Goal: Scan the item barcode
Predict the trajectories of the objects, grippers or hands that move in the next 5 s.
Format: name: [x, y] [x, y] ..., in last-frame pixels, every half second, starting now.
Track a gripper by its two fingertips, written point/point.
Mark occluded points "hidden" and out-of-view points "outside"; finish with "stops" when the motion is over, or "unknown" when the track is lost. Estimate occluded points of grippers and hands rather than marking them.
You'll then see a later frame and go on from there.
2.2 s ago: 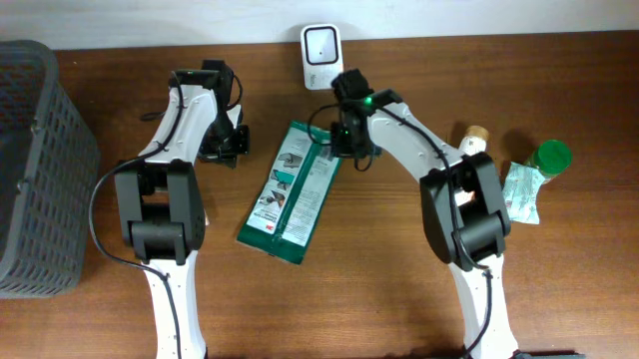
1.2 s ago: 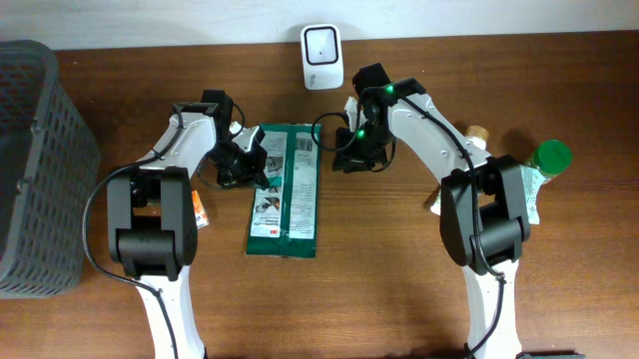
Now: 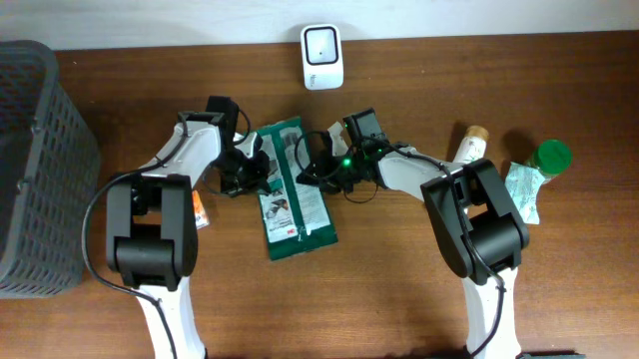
green 3M glove package: [294, 189] [302, 194] [313, 190] [318, 169] [319, 142] hidden [362, 55] [362, 58] [377, 45] [435, 38] [452, 164]
robot's left gripper: [270, 194]/[270, 194] [281, 196]/[281, 196] [288, 199]/[288, 199] [227, 164]/[244, 156] [179, 163]/[223, 144] stops
robot's right gripper: [297, 181]/[302, 183] [301, 191]/[302, 191] [308, 195]/[311, 196] [327, 162]/[327, 162] [336, 130]/[336, 130] [378, 39]/[378, 38] [363, 64]/[363, 64] [375, 61]/[375, 60] [376, 37]/[376, 37] [449, 94]/[450, 94] [455, 166]/[455, 166]

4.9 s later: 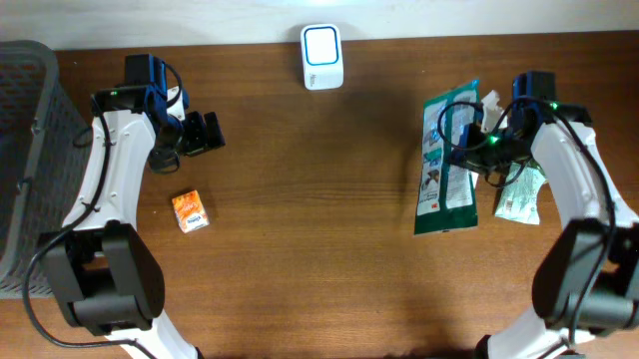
green 3M glove package: [448, 160] [468, 179] [475, 187] stops
small orange tissue pack: [191, 211] [191, 211] [191, 211] [191, 212] [238, 206] [302, 197] [301, 197] [301, 198] [310, 185] [360, 122] [400, 100]
robot's left gripper: [177, 163]/[222, 144] [177, 163]/[222, 144] [176, 158]/[219, 141] [171, 216]/[185, 209] [212, 212]/[222, 206] [280, 178]/[290, 173] [178, 146]/[228, 142] [172, 146]/[222, 143] stops
robot's right gripper: [449, 160]/[450, 160] [489, 178]/[520, 199] [471, 127]/[515, 141] [448, 130]/[493, 137] [448, 130]/[493, 137] [446, 130]/[491, 137] [328, 173]/[344, 174] [304, 200]/[320, 204] [311, 197]/[312, 197] [381, 110]/[381, 110] [406, 97]/[406, 97]

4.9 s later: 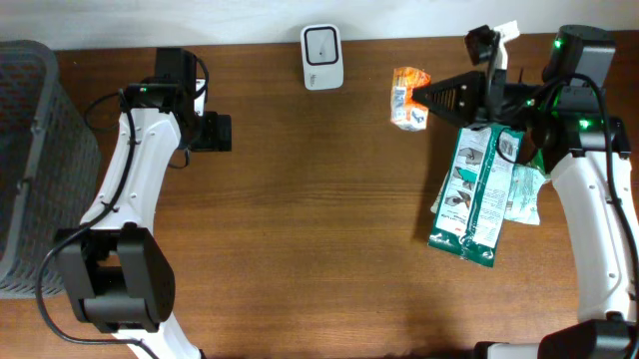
small orange tissue pack: [410, 99] [370, 104] hidden hidden hidden hidden [495, 161] [495, 186] stops
robot's right gripper: [415, 97]/[415, 97] [371, 55]/[372, 55] [322, 23]/[322, 23] [323, 27]/[323, 27] [328, 15]/[329, 15] [524, 99]/[524, 99] [479, 154]/[497, 160] [474, 94]/[533, 92] [513, 134]/[588, 126] [487, 157]/[552, 153] [451, 213]/[504, 207]

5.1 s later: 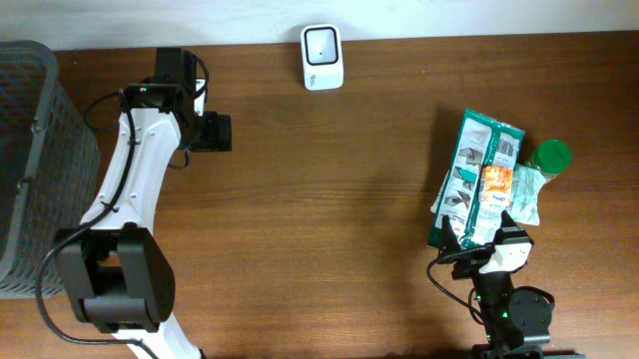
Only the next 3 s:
robot's left gripper: [171, 146]/[222, 143] [171, 146]/[222, 143] [144, 133]/[204, 125] [156, 217]/[217, 215] [156, 234]/[215, 232] stops

